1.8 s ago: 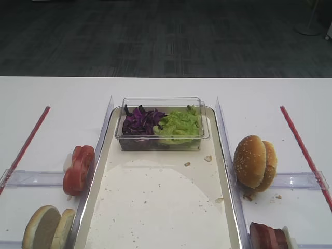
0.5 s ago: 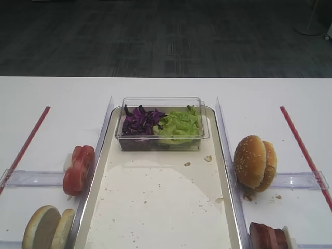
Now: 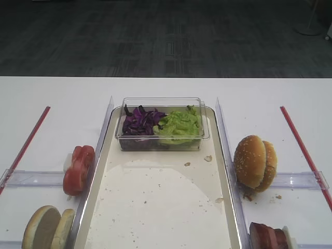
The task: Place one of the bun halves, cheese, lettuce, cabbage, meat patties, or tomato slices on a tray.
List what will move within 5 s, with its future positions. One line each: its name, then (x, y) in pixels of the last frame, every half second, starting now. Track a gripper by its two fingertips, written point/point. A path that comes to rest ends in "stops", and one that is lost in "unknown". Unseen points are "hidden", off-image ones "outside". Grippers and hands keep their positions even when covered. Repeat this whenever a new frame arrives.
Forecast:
robot's left gripper: outside outside outside outside outside (39, 221)/(71, 223) (47, 217)/(78, 216) (59, 225)/(89, 224) (56, 247)/(82, 246) (63, 242)/(71, 242) (61, 242)/(66, 242)

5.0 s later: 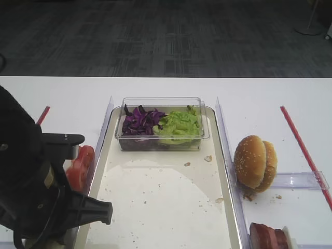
plain bun half: (62, 232) (68, 221) (74, 211) (79, 196) (108, 175) (151, 158) (168, 172) (166, 183) (160, 185) (154, 188) (152, 190)
robot's left gripper: (61, 241)/(66, 241) (53, 212)/(58, 211) (67, 199)/(72, 199) (79, 186)/(83, 186) (108, 172)/(112, 172) (163, 154)/(167, 153) (164, 173)/(167, 172) (168, 186)/(171, 185) (162, 183)/(165, 182) (151, 188)/(174, 178) (148, 189)/(175, 177)

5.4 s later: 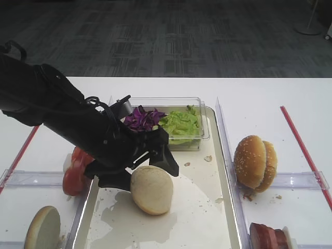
robot's left gripper: (147, 189)/(176, 177) (147, 189)/(176, 177) (141, 185)/(169, 172) (141, 184)/(170, 171) (140, 136)/(171, 123) (102, 135)/(137, 129) (42, 138)/(79, 145) (3, 129)/(40, 132) outside outside outside

